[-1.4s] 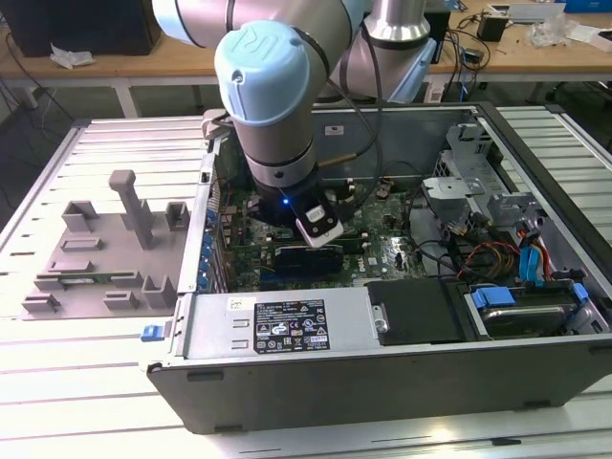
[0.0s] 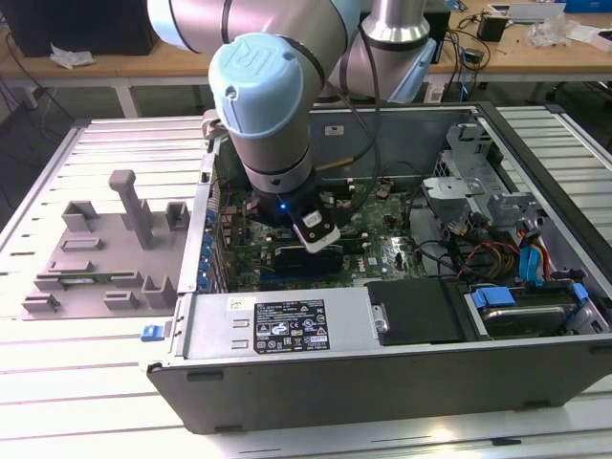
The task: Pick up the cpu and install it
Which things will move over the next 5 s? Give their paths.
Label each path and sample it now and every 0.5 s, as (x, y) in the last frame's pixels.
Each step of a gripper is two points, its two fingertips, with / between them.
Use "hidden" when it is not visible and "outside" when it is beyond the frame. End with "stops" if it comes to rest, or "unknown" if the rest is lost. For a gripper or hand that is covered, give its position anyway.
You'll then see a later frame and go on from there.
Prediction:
gripper: (299, 234)/(298, 234) (298, 233)/(298, 233) (297, 233)/(297, 233) (297, 232)/(297, 232) (297, 229)/(297, 229) (299, 232)/(298, 232) (311, 233)/(311, 233) (324, 230)/(323, 230) (325, 220)/(325, 220) (324, 215)/(324, 215) (325, 210)/(324, 210)

